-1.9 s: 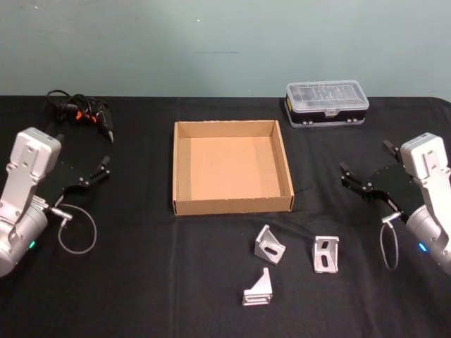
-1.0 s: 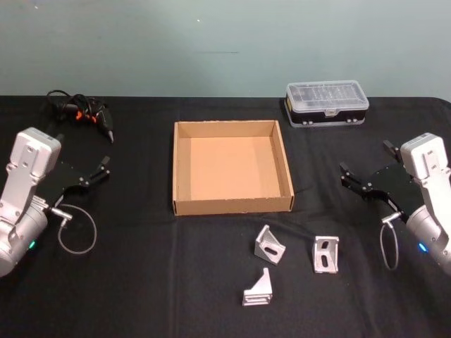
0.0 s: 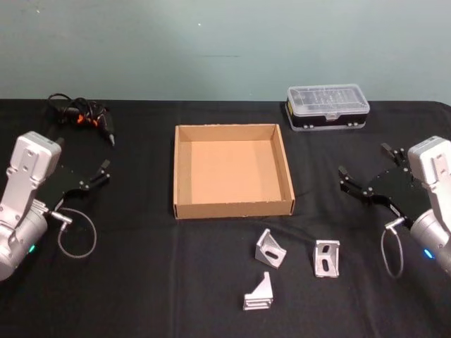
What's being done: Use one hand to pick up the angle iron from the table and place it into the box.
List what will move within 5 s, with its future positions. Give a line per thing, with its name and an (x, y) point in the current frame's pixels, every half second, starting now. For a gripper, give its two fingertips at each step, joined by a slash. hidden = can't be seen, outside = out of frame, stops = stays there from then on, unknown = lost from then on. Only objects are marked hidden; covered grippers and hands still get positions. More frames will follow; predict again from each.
silver angle bracket: (326, 255) (326, 255) (326, 255) (326, 255) (326, 255) (326, 255) (326, 256) (323, 242) (311, 208) (282, 169) (259, 153)
robot's right gripper: (344, 168)/(384, 146) (332, 230)/(357, 192) (333, 260)/(346, 218) (325, 261)/(337, 221) (325, 260)/(338, 222) (326, 252)/(334, 228) (332, 243)/(334, 237) (331, 238)/(333, 233) (323, 197)/(325, 192) (291, 160)/(294, 156) (262, 140)/(265, 137)

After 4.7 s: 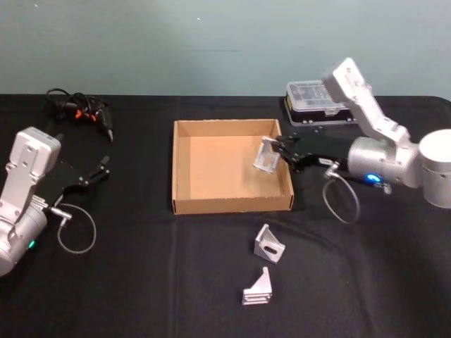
silver angle bracket: (267, 155) (254, 152) (247, 153) (249, 158) stops
robot's right gripper: (278, 149)/(280, 145) (257, 140)/(260, 137) (253, 143)/(256, 140) (248, 146)/(258, 135) (243, 153)/(265, 131) (255, 179)/(281, 151) (262, 220)/(288, 189) (255, 253)/(281, 221) (250, 252)/(276, 221) (246, 254)/(272, 223) (250, 249)/(268, 228)

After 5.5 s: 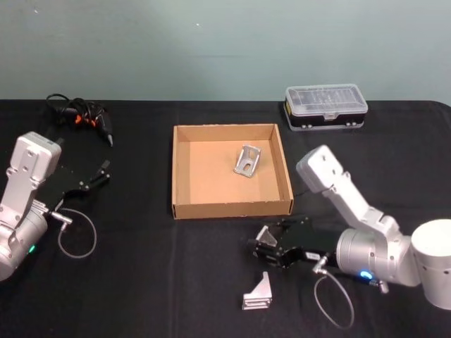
silver angle bracket: (269, 245) (266, 184) (268, 168) (264, 170) (262, 172) (259, 177) stops
robot's right gripper: (253, 243)/(266, 228) (250, 186)/(263, 173) (253, 165)/(268, 155) (249, 167)/(264, 157) (247, 169)/(263, 159) (241, 173)/(270, 155) (239, 172)/(269, 152) (244, 194)/(272, 165) (265, 279)/(272, 227) (277, 309)/(277, 256) (268, 310)/(268, 259)

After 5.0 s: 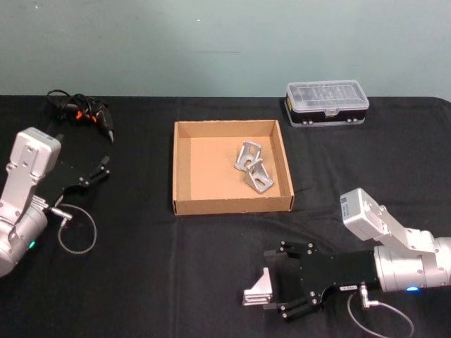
silver angle bracket: (259, 290) (259, 290) (259, 289) (259, 288) (259, 287) (244, 238) (230, 189) (220, 162) (215, 161) (214, 166) (214, 174)
robot's right gripper: (268, 310)/(268, 259) (263, 306)/(264, 257) (260, 306)/(261, 258) (259, 303)/(260, 261) (259, 295)/(259, 269) (257, 279)/(258, 253) (232, 197)/(237, 175) (218, 168)/(228, 153) (213, 168)/(223, 153) (212, 168)/(223, 153) (208, 174)/(227, 147)

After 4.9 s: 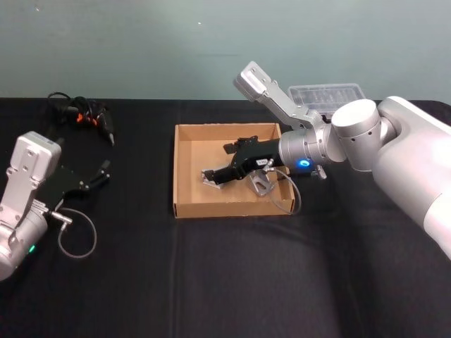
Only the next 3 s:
robot's right gripper: (209, 173)/(226, 148) (211, 166)/(230, 139) (252, 155)/(278, 126) (285, 161)/(318, 137) (294, 160)/(332, 141) stops

